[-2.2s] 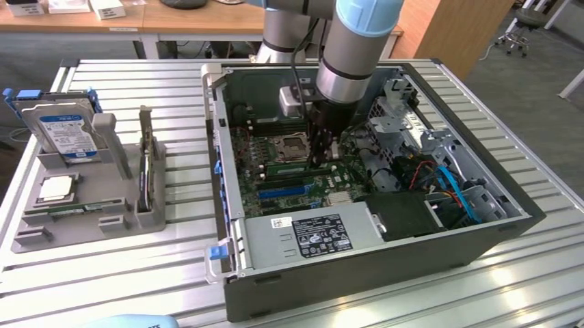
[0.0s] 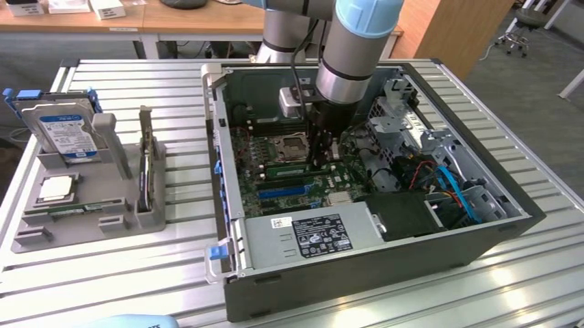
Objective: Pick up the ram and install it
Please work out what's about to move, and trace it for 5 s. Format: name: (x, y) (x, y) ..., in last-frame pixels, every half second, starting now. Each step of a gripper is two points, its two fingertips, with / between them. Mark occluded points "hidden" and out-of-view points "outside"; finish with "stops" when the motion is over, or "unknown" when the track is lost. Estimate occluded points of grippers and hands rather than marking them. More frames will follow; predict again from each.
gripper: (311, 163)/(314, 169) (312, 160)/(315, 166) (314, 155)/(316, 161) (315, 150)/(318, 156) (316, 146)/(319, 152) stops

